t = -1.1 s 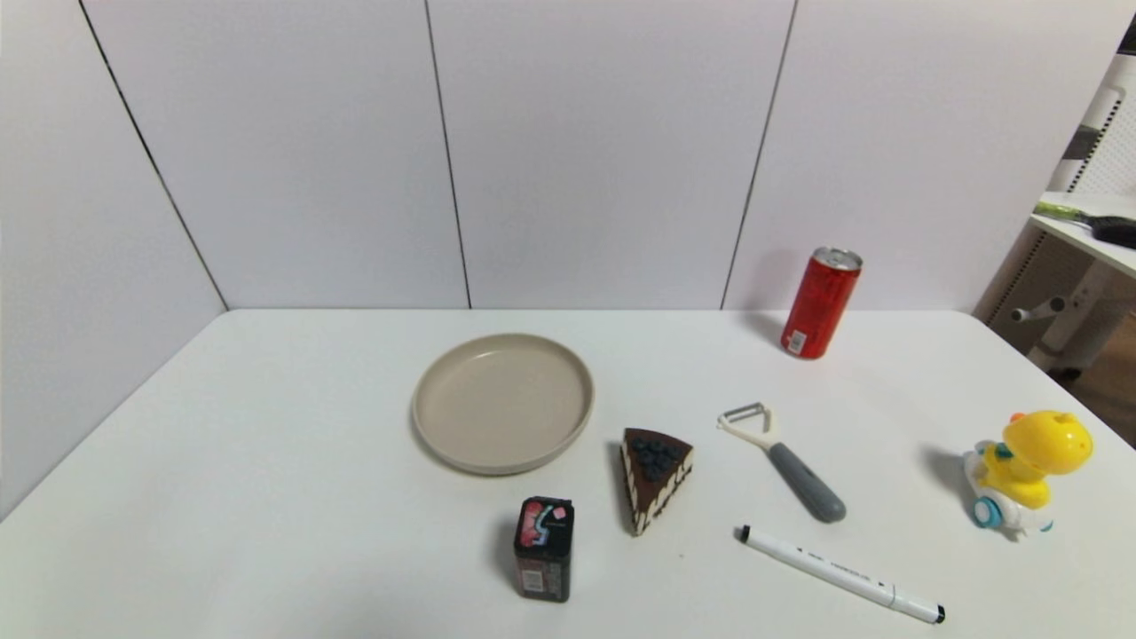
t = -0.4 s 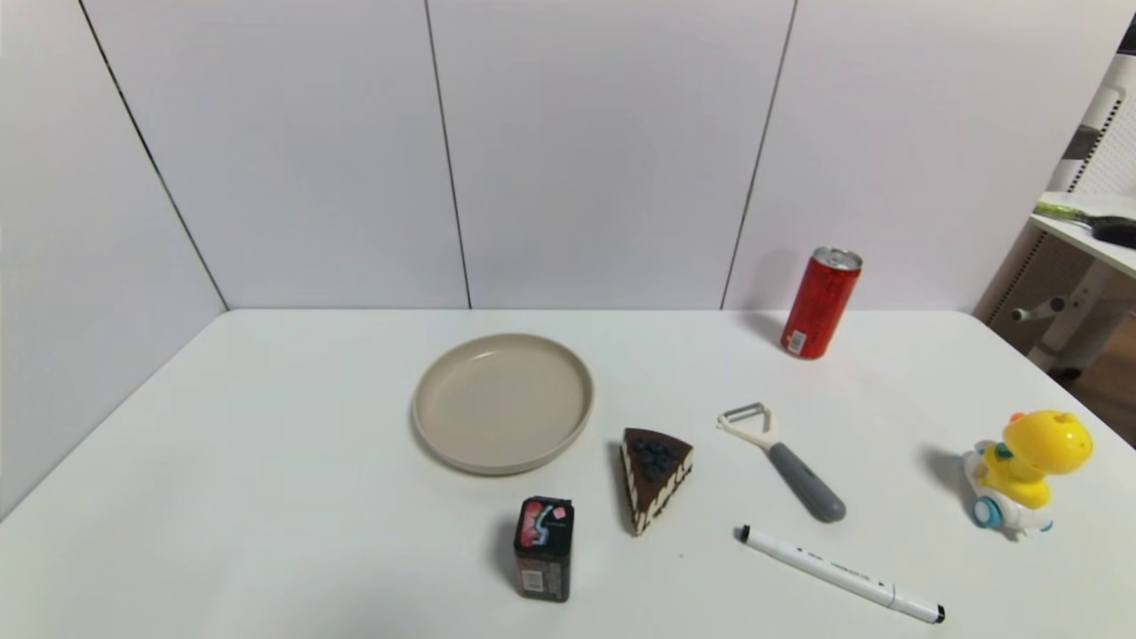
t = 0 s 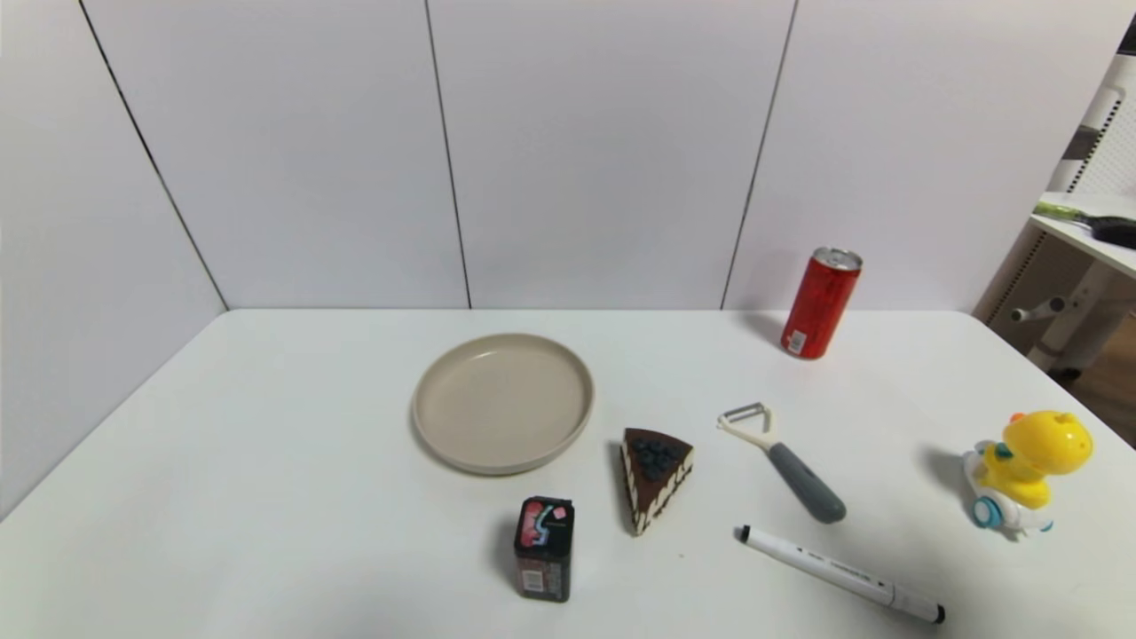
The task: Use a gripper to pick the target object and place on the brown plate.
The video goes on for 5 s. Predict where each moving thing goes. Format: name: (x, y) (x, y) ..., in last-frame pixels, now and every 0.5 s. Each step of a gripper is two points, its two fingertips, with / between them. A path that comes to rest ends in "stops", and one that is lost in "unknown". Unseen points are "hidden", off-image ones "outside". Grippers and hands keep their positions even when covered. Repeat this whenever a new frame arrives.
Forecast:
yellow toy duck on wheels: (1026, 472) (1026, 472) (1026, 472) (1026, 472) (1026, 472) (1026, 472) (1026, 472) (1026, 472) (1024, 471) (1012, 465) (1006, 459)
robot's right gripper: outside (1038, 368)/outside (1085, 450)/outside (1043, 523)/outside (1013, 496)/(1131, 487) (994, 484)/(1110, 478) (977, 476)/(1091, 472) (971, 470)/(1084, 467) (959, 457)/(1070, 455) (934, 455)/(1036, 448) (936, 453)/(1038, 448)

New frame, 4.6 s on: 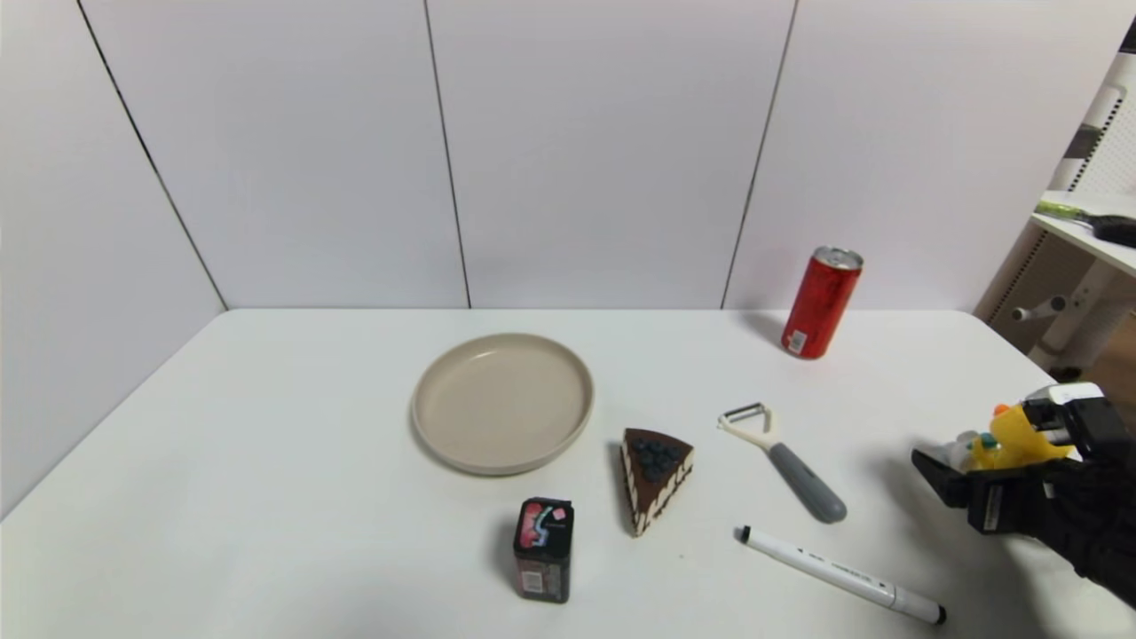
yellow toy duck on wheels: (1010, 463) (1005, 458) (993, 433) (974, 357) (836, 271) (632, 257) (506, 303) (486, 336) (483, 353) (479, 362) (477, 362)
robot's right gripper: (937, 462)/(1039, 456) (942, 451)/(1031, 446) (958, 421)/(1004, 420) (954, 375)/(1000, 374) (811, 240)/(842, 230) (579, 259)/(607, 237) (463, 320)/(489, 297) (459, 349)/(481, 326) (465, 346)/(499, 312) (503, 287)/(554, 244) (804, 304)/(871, 250)

